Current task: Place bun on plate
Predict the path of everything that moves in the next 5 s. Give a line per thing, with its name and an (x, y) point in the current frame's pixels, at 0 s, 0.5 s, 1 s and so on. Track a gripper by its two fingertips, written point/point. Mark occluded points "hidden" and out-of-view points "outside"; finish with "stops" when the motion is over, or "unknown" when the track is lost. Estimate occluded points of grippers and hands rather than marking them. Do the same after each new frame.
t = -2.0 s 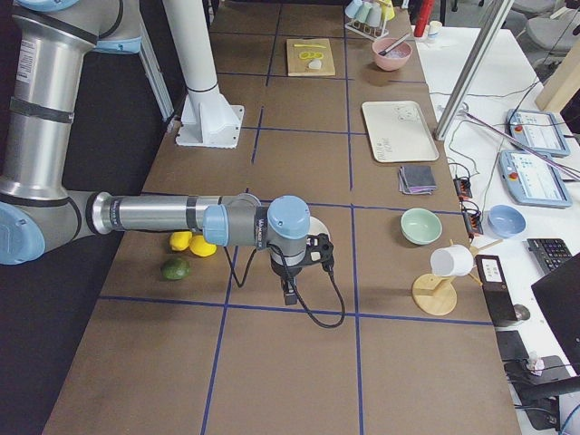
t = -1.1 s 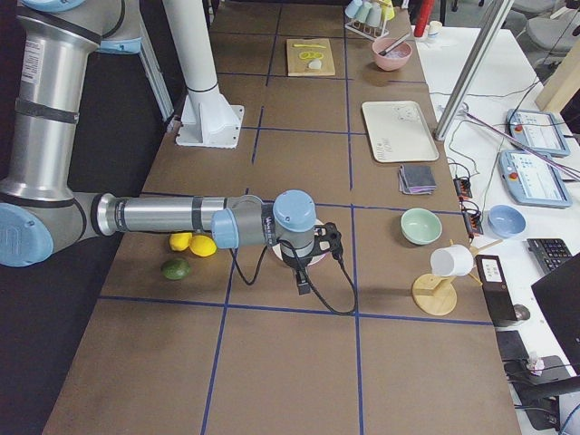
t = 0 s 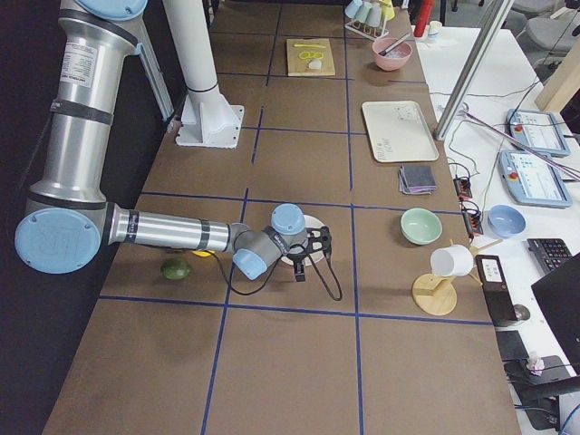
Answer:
cream round plate: (301, 240) (301, 240) (301, 236) (303, 223) (307, 202) (313, 164) (319, 128) (313, 128) stops
left gripper: (300, 281)/(299, 273) (298, 277)/(298, 270) (298, 269)/(298, 264) (301, 255)/(301, 250) (305, 232)/(305, 226) (310, 188)/(310, 183) (314, 146)/(315, 141) (310, 151)/(310, 146) (308, 158)/(308, 152) (308, 190)/(309, 184) (309, 230)/(310, 223)

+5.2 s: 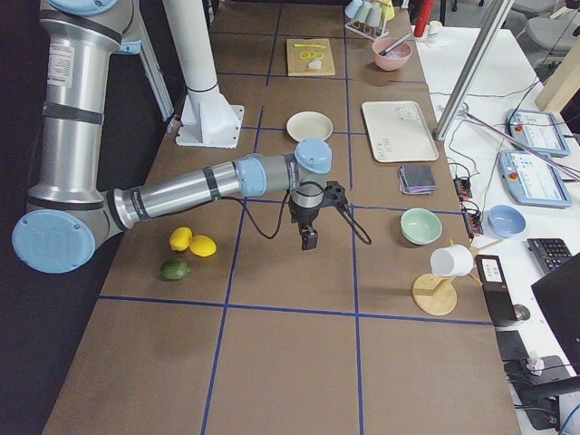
white bun: (314, 64) (314, 64) (314, 64) (314, 64) (314, 64) (314, 64) (314, 64) (315, 65) (319, 68) (319, 81) (315, 105)
left gripper: (309, 249)/(310, 242) (297, 272)/(297, 266) (284, 296)/(284, 289) (281, 301)/(281, 295) stops
right gripper: outside outside outside outside (319, 53)/(321, 47) (315, 63)/(317, 57) (312, 68)/(314, 62) (313, 69)/(314, 63) (317, 71)/(318, 65) (317, 85)/(318, 78) (314, 109)/(315, 103)

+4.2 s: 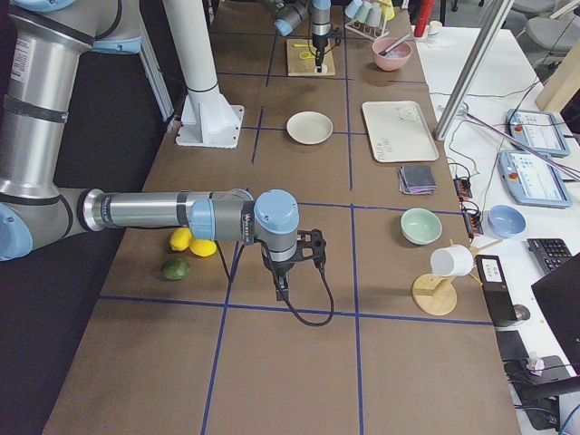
white bun: (321, 69) (317, 93) (314, 118) (312, 126) stops
right gripper: (319, 73)/(320, 66) (316, 97)/(317, 91) (313, 121)/(314, 115) (313, 130)/(313, 123) (314, 107)/(314, 100) (315, 66)/(315, 60) (315, 27)/(316, 22) outside outside outside outside

